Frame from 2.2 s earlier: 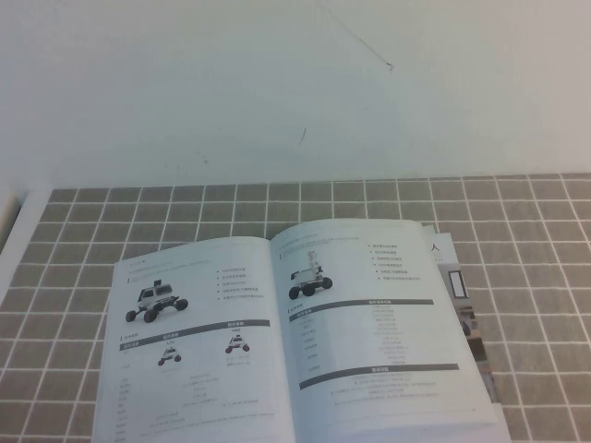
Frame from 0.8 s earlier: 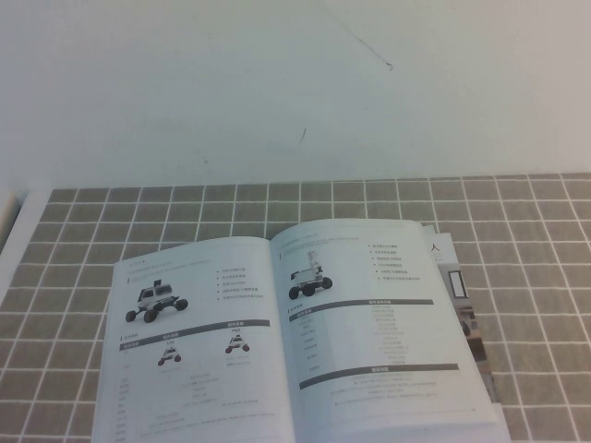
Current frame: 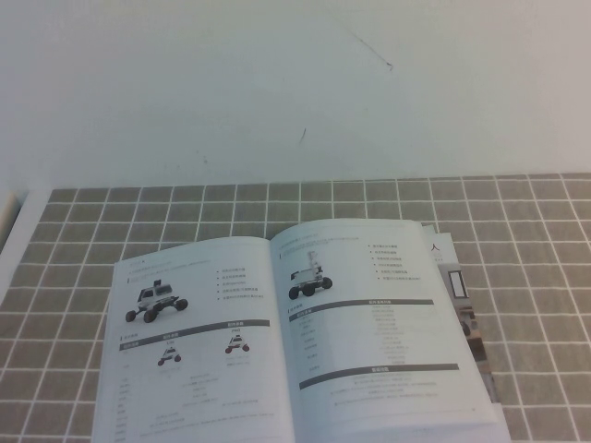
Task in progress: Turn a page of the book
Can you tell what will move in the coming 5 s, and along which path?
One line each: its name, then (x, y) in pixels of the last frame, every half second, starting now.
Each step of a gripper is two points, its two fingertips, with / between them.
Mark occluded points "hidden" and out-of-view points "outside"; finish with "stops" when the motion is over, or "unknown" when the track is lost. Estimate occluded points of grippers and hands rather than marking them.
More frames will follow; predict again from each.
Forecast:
printed book page: (374, 323) (374, 323) (374, 323) (374, 323) (372, 324) (363, 327) (362, 326) (363, 320) (357, 303) (365, 295) (355, 290)
robot's left gripper: outside (83, 313)/(83, 313) (201, 319)/(201, 319) (190, 351)/(190, 351) (190, 354)/(190, 354) (191, 357)/(191, 357) (201, 370)/(201, 370) (203, 368)/(203, 368) stops
robot's right gripper: outside outside (507, 261)/(507, 261) (434, 312)/(448, 305) (425, 310)/(449, 304) (411, 318)/(434, 317) (405, 313)/(426, 311) (418, 324)/(442, 322) (388, 300)/(407, 302) (404, 258)/(424, 257) (392, 245)/(413, 244)

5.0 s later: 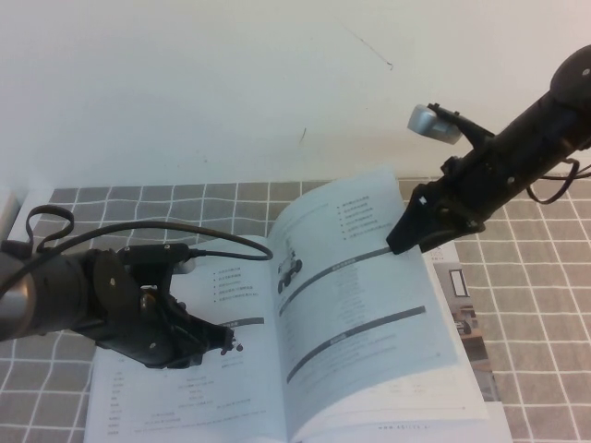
printed book page: (355, 290) (327, 275) (329, 273) (334, 273) (330, 272) (323, 270) stops
robot's left gripper: (205, 367)/(205, 367) (206, 367)/(206, 367) (206, 367)/(206, 367) (205, 351)/(205, 351) (189, 338)/(189, 338) (159, 338)/(159, 338) (161, 354)/(161, 354) (165, 344)/(165, 344) (215, 311)/(215, 311) (261, 312)/(261, 312) (268, 338)/(268, 338)
robot's right gripper: (392, 245)/(413, 244) (348, 212)/(365, 218) (335, 209)/(351, 215) (329, 203)/(345, 209) (323, 205)/(339, 211) (316, 203)/(332, 210) stops

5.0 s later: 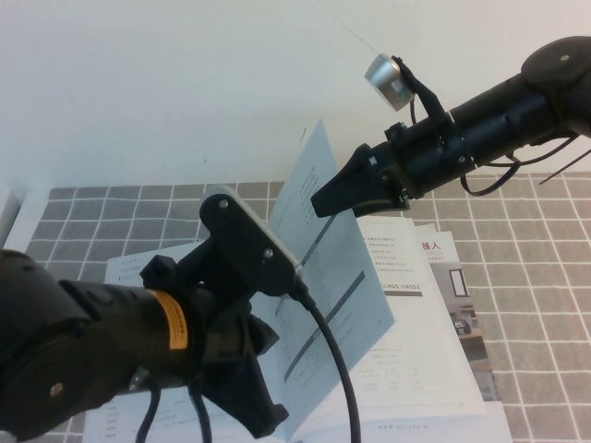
printed book page: (323, 270) (323, 270) (323, 270) (323, 270) (323, 270) (322, 270) (322, 268) (317, 264) (310, 263) (305, 262) (268, 264)
robot's left gripper: (268, 338)/(268, 338) (340, 406)/(340, 406) (410, 441)/(410, 441) (443, 431)/(443, 431) (432, 419)/(432, 419) (434, 402)/(434, 402) (434, 386)/(434, 386) (411, 388)/(411, 388) (406, 382)/(406, 382) (405, 379)/(405, 379) (391, 379)/(391, 379)
robot's right gripper: (316, 204)/(331, 209) (316, 204)/(331, 209) (316, 204)/(331, 209) (316, 204)/(331, 209) (316, 204)/(331, 209) (316, 204)/(331, 209) (313, 199)/(328, 205) (312, 190)/(327, 196) (390, 143)/(407, 139) (393, 271)/(393, 271) (393, 296)/(393, 296)

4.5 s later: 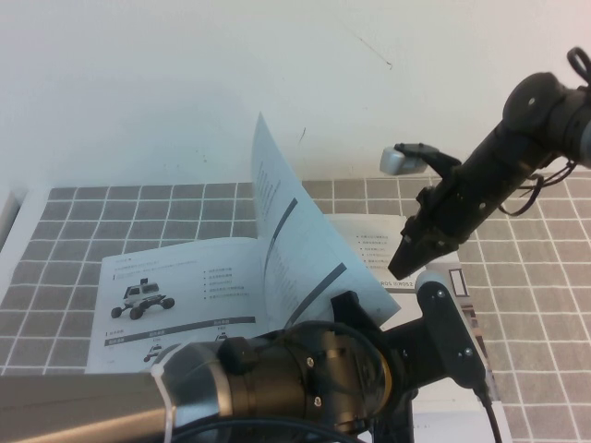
printed book page: (305, 262) (268, 264) (232, 266) (202, 268) (196, 280) (181, 321) (176, 328) (178, 332) stops
robot's left gripper: (405, 379)/(405, 379) (391, 379)/(391, 379) (320, 365)/(320, 365) (272, 361)/(272, 361) (236, 322)/(236, 322) (230, 322)/(230, 322) (219, 332)/(219, 332) (219, 341)/(219, 341) (189, 241)/(189, 241) (156, 220)/(156, 220) (173, 242)/(173, 242)
robot's right gripper: (393, 271)/(393, 271) (393, 296)/(393, 296) (393, 298)/(393, 298) (394, 298)/(394, 298) (394, 299)/(394, 299) (400, 301)/(400, 301) (402, 301)/(402, 301) (407, 298)/(407, 298) (446, 132)/(446, 132) outside outside

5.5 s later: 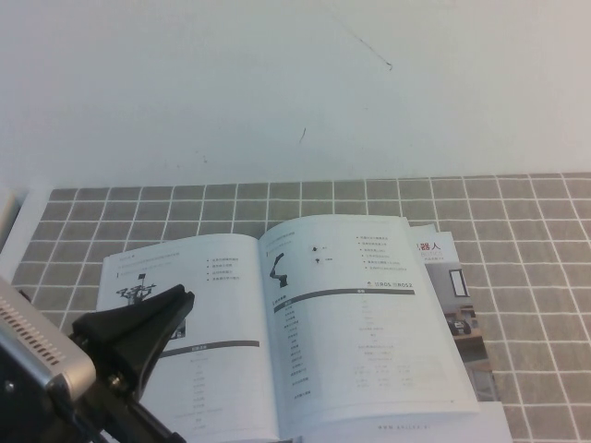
robot's left gripper: (190, 294)/(190, 294) (192, 299)/(192, 299) (181, 332)/(181, 332) outside outside outside stops

